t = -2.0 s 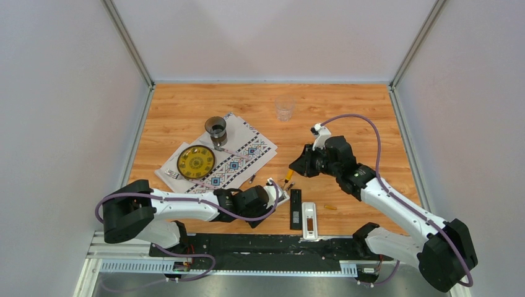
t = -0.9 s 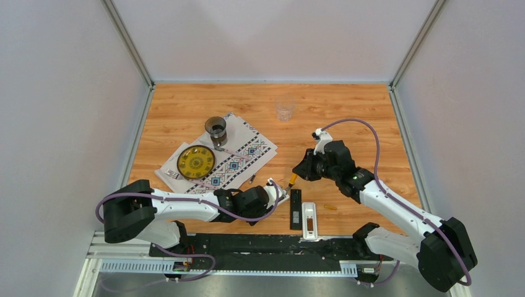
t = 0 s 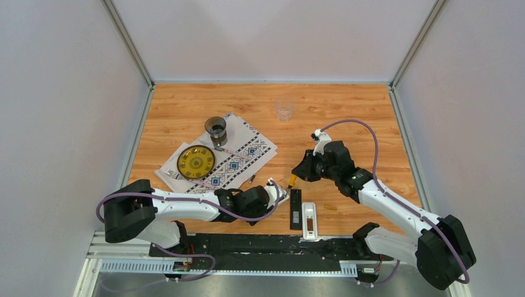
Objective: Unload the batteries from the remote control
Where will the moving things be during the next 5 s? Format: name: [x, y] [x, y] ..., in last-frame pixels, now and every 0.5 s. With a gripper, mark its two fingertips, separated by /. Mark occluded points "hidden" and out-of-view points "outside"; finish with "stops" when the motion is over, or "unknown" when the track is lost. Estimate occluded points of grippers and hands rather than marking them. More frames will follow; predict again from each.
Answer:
robot's left gripper: [256, 209]/[261, 216] [256, 209]/[261, 216] [256, 209]/[261, 216] [256, 209]/[261, 216] [256, 209]/[261, 216] [257, 208]/[262, 215] [254, 202]/[264, 218] [254, 196]/[266, 211] [260, 198]/[270, 212] [264, 203]/[269, 210] [260, 206]/[265, 213]
robot's right gripper: [293, 171]/[295, 171] [290, 169]/[292, 169] [290, 167]/[292, 167] [290, 167]/[291, 167] [283, 173]/[284, 173] [285, 175]/[287, 175] [290, 172]/[291, 172] [293, 170]/[295, 170] [297, 168]/[298, 168] stops

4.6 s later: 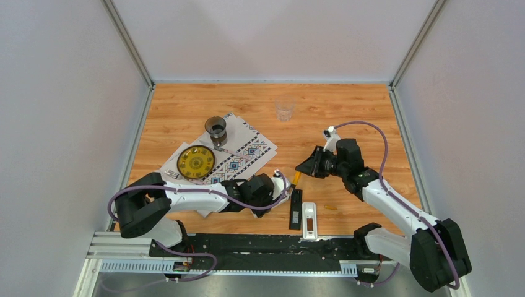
robot's right gripper: [297, 168]/[299, 168] [295, 166]/[297, 166] [293, 165]/[295, 165] [292, 164]/[294, 164] [291, 164]/[293, 165] [291, 165]/[293, 165] [293, 171]/[294, 171] [296, 167]/[298, 167] [294, 168]/[295, 168] [292, 167]/[294, 168] [286, 175]/[287, 175]

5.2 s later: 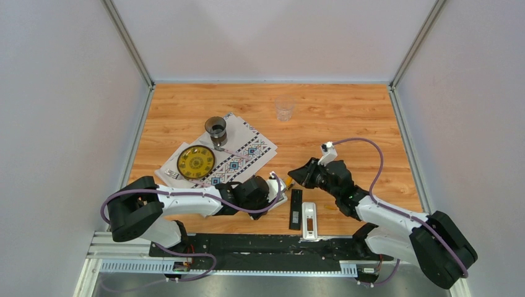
yellow-handled screwdriver: [289, 183] [291, 180] [289, 180] [287, 181] [288, 181] [287, 182] [287, 182] [285, 180] [280, 180] [276, 181] [276, 180]
robot's right gripper: [289, 173]/[291, 173] [295, 167]/[296, 168] [291, 168]/[293, 168] [282, 169]/[285, 168] [284, 169]/[287, 169] [284, 172]/[286, 172] [285, 172]/[287, 172] [288, 164]/[290, 164] [282, 167]/[284, 167] [276, 169]/[278, 169] [271, 166]/[273, 166]

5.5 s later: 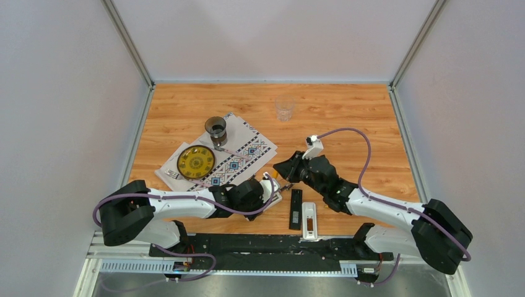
yellow-handled screwdriver: [276, 178] [288, 173] [298, 171] [303, 172] [308, 173] [314, 174] [310, 172] stops
robot's left gripper: [256, 205]/[261, 212] [262, 198]/[269, 206] [259, 196]/[270, 210] [261, 192]/[274, 206] [255, 184]/[270, 192] [237, 166]/[252, 171] [232, 169]/[249, 174] [225, 173]/[243, 175] [208, 169]/[230, 168] [203, 163]/[225, 161] [200, 159]/[222, 157]
robot's right gripper: [275, 165]/[277, 165] [294, 156]/[296, 157] [303, 154]/[305, 155] [313, 155]/[315, 156] [322, 163]/[324, 164] [322, 164]/[327, 167] [321, 152]/[338, 163] [319, 155]/[336, 166] [324, 141]/[342, 151] [329, 131]/[348, 139] [329, 132]/[347, 140]

